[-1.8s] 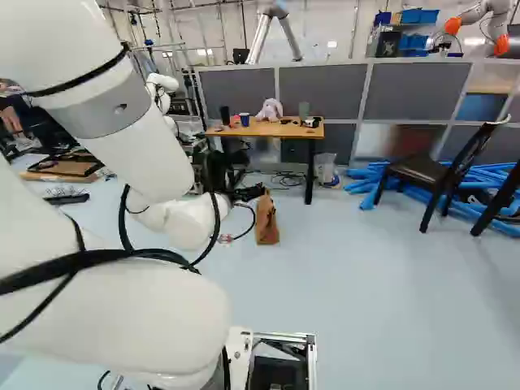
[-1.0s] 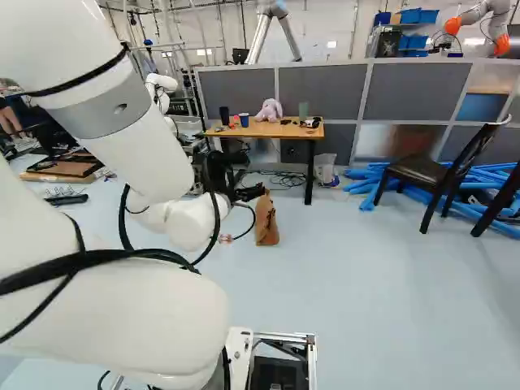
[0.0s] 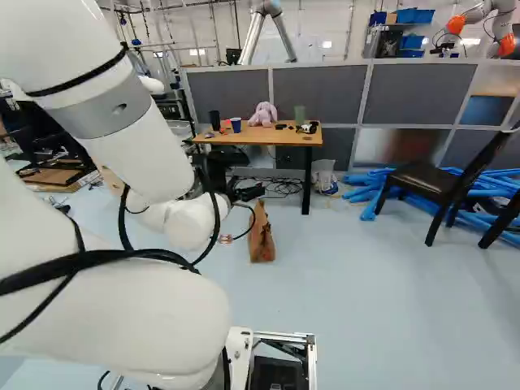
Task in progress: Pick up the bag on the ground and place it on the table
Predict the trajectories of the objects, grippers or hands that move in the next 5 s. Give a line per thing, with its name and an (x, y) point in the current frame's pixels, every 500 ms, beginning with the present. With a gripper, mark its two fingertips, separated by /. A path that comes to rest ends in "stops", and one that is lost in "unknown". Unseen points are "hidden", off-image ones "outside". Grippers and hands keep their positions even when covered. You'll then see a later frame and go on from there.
brown paper bag: (261, 235) (258, 245) (253, 258) (250, 270) (246, 282) (245, 287) stops
robot's right gripper: (221, 187)/(257, 187) (221, 187)/(257, 187) (221, 187)/(257, 187) (221, 187)/(257, 187) (221, 187)/(257, 187) (221, 187)/(257, 187) (222, 185)/(256, 185) (219, 190)/(252, 189) (215, 199)/(246, 197) (219, 211)/(249, 209) (222, 222)/(250, 220)

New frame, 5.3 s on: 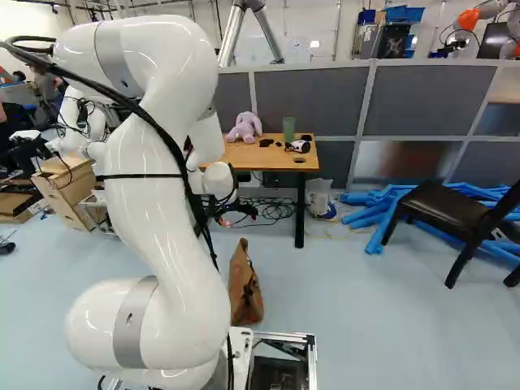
robot's right gripper: (222, 225)/(251, 224) (224, 231)/(252, 229) (225, 236)/(252, 235) (227, 241)/(253, 240) (228, 246)/(254, 245) (229, 251)/(255, 250) (230, 256)/(255, 254) (231, 260)/(256, 259) (232, 264)/(257, 263) (233, 268)/(257, 267) (234, 272)/(258, 271)

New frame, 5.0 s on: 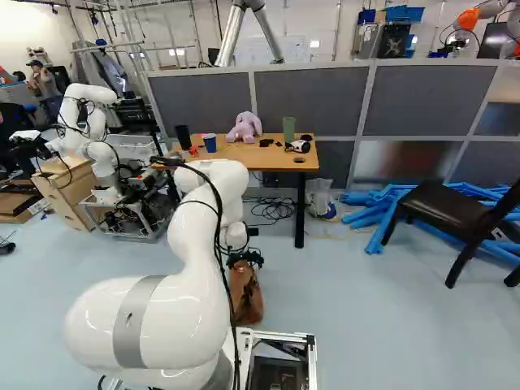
brown paper bag: (245, 287) (245, 287) (247, 287) (248, 286) (249, 283) (250, 280) (250, 277) (249, 272) (248, 268) (247, 264) (246, 259)
robot's right gripper: (234, 272)/(258, 271) (235, 274)/(258, 272) (242, 275)/(252, 274) (246, 275)/(247, 274) (246, 271)/(246, 271) (245, 267)/(245, 267) (244, 263)/(245, 263) (243, 258)/(244, 258) (242, 254)/(243, 254) (241, 249)/(242, 249) (240, 244)/(241, 244)

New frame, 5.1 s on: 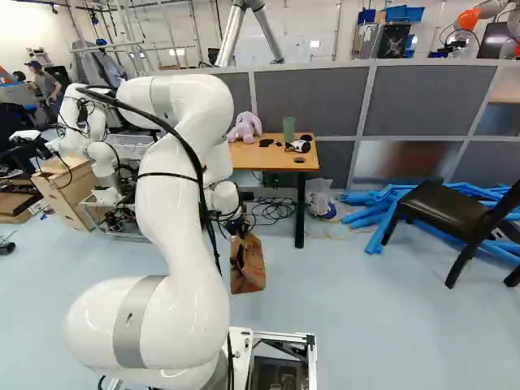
brown paper bag: (246, 258) (245, 255) (245, 252) (244, 249) (243, 247) (242, 245) (240, 243) (239, 240) (238, 234) (237, 224) (237, 213)
robot's right gripper: (240, 243)/(241, 243) (239, 239)/(240, 239) (239, 235)/(239, 235) (238, 232)/(239, 232) (237, 230)/(238, 230) (236, 227)/(237, 227) (235, 224)/(236, 224) (233, 220)/(234, 220) (232, 215)/(233, 215) (232, 204)/(233, 204) (232, 193)/(233, 193)

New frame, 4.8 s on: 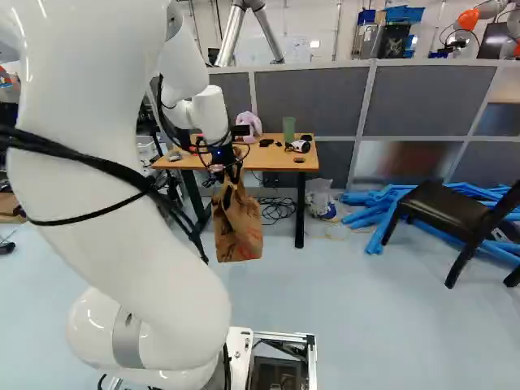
brown paper bag: (237, 217) (236, 206) (236, 199) (235, 192) (234, 185) (233, 177) (232, 171) stops
robot's right gripper: (232, 197)/(233, 197) (232, 188)/(233, 188) (231, 180)/(232, 180) (231, 172)/(232, 172) (230, 164)/(231, 164) (229, 156)/(230, 156) (228, 151)/(229, 151) stops

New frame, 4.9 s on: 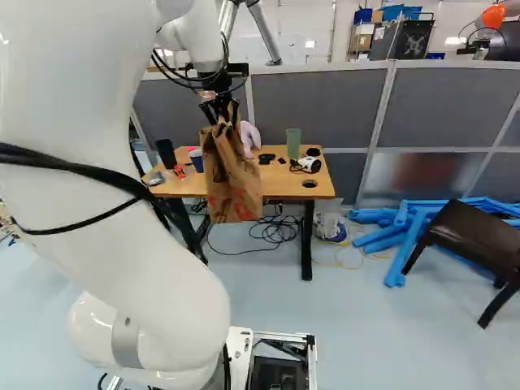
brown paper bag: (232, 171) (231, 171) (231, 171) (231, 171) (232, 171) (237, 170) (241, 168) (243, 165) (243, 161) (241, 156) (239, 153)

